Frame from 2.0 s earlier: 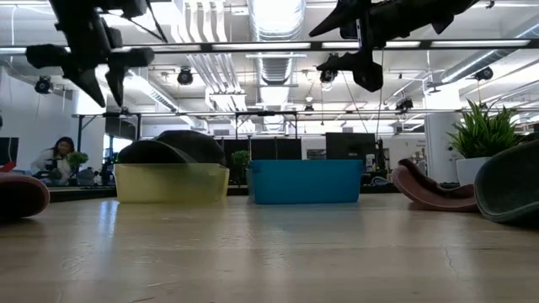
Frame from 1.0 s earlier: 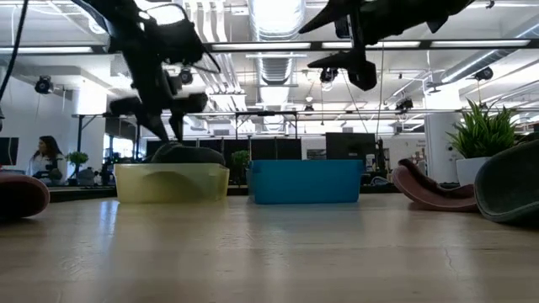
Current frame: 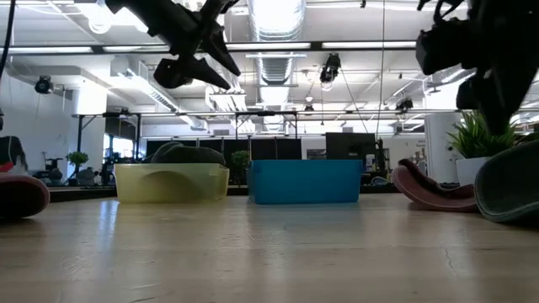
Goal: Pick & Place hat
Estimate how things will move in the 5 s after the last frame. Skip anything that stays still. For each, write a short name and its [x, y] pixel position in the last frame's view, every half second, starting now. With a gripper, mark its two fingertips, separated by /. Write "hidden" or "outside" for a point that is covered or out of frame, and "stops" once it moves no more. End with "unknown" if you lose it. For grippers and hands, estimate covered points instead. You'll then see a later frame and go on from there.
dark green baseball cap: [517, 183] [517, 183] [520, 181] [412, 141] [304, 102] [196, 62] [166, 88] [166, 128] [174, 146] [177, 154] [181, 162]
robot's left gripper: [230, 86]/[239, 74] [245, 61]/[255, 44] [226, 53]/[238, 30] [209, 22]/outside outside outside outside outside outside outside outside
robot's right gripper: [514, 110]/[501, 134] outside/[524, 165] outside [525, 76]/[524, 77] outside [212, 25]/[213, 26] [181, 58]/[181, 58] [173, 84]/[173, 84] [182, 126]/[182, 123] [201, 157]/[198, 144] [204, 152]/[201, 139]

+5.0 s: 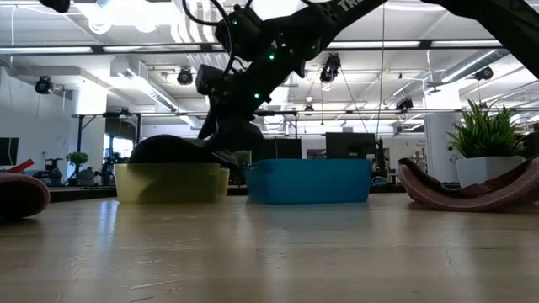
robot's left gripper: outside [139, 70]/[146, 53] [144, 132]/[155, 119] [146, 153]/[159, 143] [156, 129]/[169, 119] [86, 151]/[102, 148] [105, 152]/[119, 148] [102, 160]/[117, 156] [112, 170]/[127, 165] [125, 186]/[136, 184] [125, 194]/[125, 194]
robot's right gripper: [204, 152]/[201, 139] [228, 152]/[224, 141] [237, 144]/[248, 146] [230, 138]/[241, 140] [227, 138]/[240, 144] [210, 135]/[223, 144] [209, 141]/[222, 149] [211, 142]/[224, 151] [218, 140]/[230, 148] [223, 131]/[235, 140] [249, 113]/[260, 119]

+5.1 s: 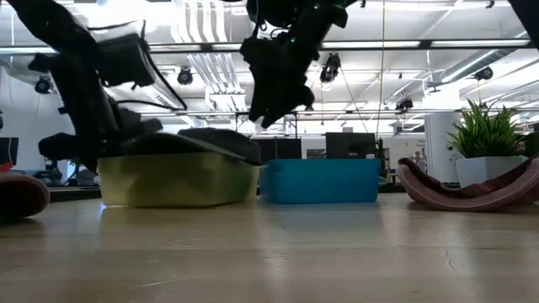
black baseball cap: [181, 177] [187, 173] [193, 170] [198, 165] [196, 153] [196, 150] [209, 177] [230, 178] [232, 178] [232, 178] [227, 177]
dark green baseball cap: [187, 160] [189, 156] [191, 153] [193, 148] [192, 138] [193, 137] [209, 162] [231, 166] [235, 169] [235, 168] [230, 168]
yellow plastic bin: [178, 180] [188, 176] [198, 171] [207, 166] [204, 154] [203, 151] [212, 181] [228, 181] [231, 182] [231, 182] [225, 181]
blue plastic bin: [319, 181] [330, 181] [341, 180] [349, 180] [349, 180] [349, 180] [351, 180] [355, 180] stops
robot's left gripper: [124, 191]/[124, 191] [108, 190]/[108, 190] [128, 195]/[128, 195] [144, 184]/[144, 184] [143, 161]/[143, 161] [140, 163]/[145, 161] [138, 161]/[152, 155] [169, 138]/[182, 130] [169, 138]/[182, 130] [177, 133]/[188, 126] [162, 155]/[174, 149]
robot's right gripper: [253, 119]/[263, 126] [240, 142]/[251, 148] [223, 130]/[232, 138] [247, 158]/[255, 163] [257, 151]/[262, 151] [258, 130]/[262, 131] [249, 107]/[250, 113] [213, 137]/[219, 147] [218, 154]/[223, 158] [274, 113]/[278, 120] [317, 169]/[320, 172]

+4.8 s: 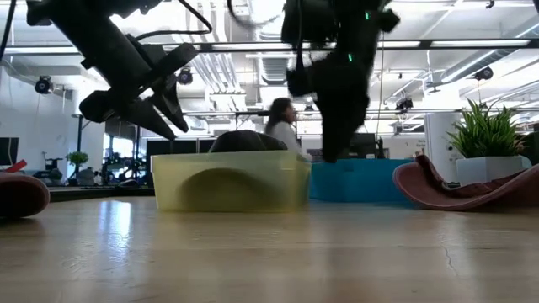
black baseball cap: [232, 178] [220, 176] [203, 173] [214, 178] [211, 178] [199, 178] [191, 178] stops
dark green baseball cap: [235, 168] [223, 167] [203, 163] [216, 169] [214, 169] [204, 170] [198, 170] stops
yellow plastic bin: [231, 182] [217, 179] [201, 173] [209, 183] [207, 183] [197, 183] [190, 183] stops
blue plastic bin: [355, 180] [355, 180] [355, 180] [355, 180] [355, 180] [355, 180] [355, 180] [355, 180] [355, 180] [354, 180] [343, 181]
robot's left gripper: [175, 138]/[186, 132] [151, 170]/[162, 165] [137, 159]/[148, 156] [137, 127]/[148, 123] [161, 116]/[171, 107] [177, 84]/[186, 72] [180, 75]/[190, 63] [183, 77]/[192, 66] [199, 67]/[207, 55] [204, 60]/[212, 46] [205, 55]/[213, 40]
robot's right gripper: [326, 160]/[330, 163] [284, 161]/[290, 162] [258, 171]/[266, 170] [285, 144]/[290, 146] [291, 162]/[294, 166] [247, 172]/[257, 175] [256, 162]/[266, 161] [287, 144]/[292, 144] [329, 148]/[329, 143] [354, 165]/[356, 160] [303, 156]/[308, 162]

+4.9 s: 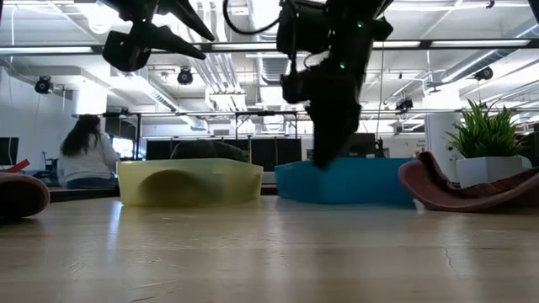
blue plastic bin: [346, 181] [333, 181] [333, 181] [333, 181] [332, 181] [330, 181] [324, 181] [318, 182] [318, 182] [318, 181] [325, 181]
faded red baseball cap: [474, 187] [474, 187] [474, 187] [474, 187] [471, 187] [469, 187] [465, 173] [470, 136] [485, 101] [483, 90] [469, 66]
robot's left gripper: [205, 55]/[213, 40] [205, 55]/[213, 40] [214, 68]/[223, 54] [219, 73]/[227, 59] [219, 73]/[228, 59] [221, 71]/[230, 57] [254, 38]/[261, 18] [328, 76]/[337, 68] [331, 138]/[335, 141] [332, 167]/[335, 169] [362, 168]/[371, 165]
robot's right gripper: [318, 165]/[323, 167] [268, 109]/[273, 125] [411, 74]/[416, 92] outside outside [512, 179]/outside [515, 177]/[518, 178] outside outside outside outside

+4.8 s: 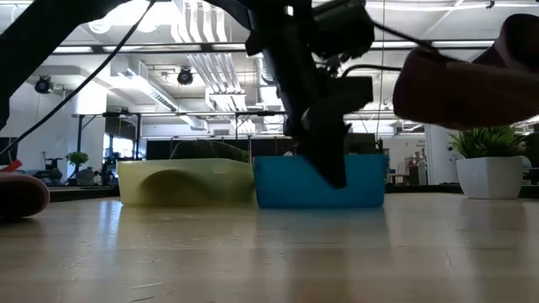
blue plastic bin: [319, 181] [334, 181] [348, 180] [354, 180] stops
faded red baseball cap: [477, 79] [457, 47] [437, 15] [418, 2] [400, 2] [382, 2] [369, 5] [360, 7] [349, 20] [338, 34] [327, 47]
robot's left gripper: [335, 185]/[341, 186] [377, 118]/[387, 109] [329, 10]/outside outside outside outside outside [310, 1]/outside [309, 8]/[309, 7] [262, 15]/[262, 15] [284, 15]/[284, 16]
robot's right gripper: outside outside outside outside outside outside [400, 5]/[400, 6] [397, 0]/[397, 1] outside outside/[437, 19] outside

